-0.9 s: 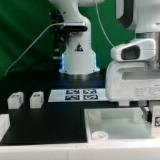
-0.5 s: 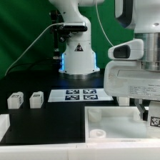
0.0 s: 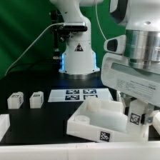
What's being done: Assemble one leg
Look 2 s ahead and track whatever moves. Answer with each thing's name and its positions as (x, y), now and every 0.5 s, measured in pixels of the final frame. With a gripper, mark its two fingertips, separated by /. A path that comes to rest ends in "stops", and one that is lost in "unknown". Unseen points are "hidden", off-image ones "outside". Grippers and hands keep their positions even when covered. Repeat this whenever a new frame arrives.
white square tabletop: (109, 121) (110, 125) stops
gripper: (131, 117)/(144, 123) (126, 115)/(141, 123) (132, 106)/(159, 117) (131, 107)/(159, 118) (131, 107)/(158, 118)

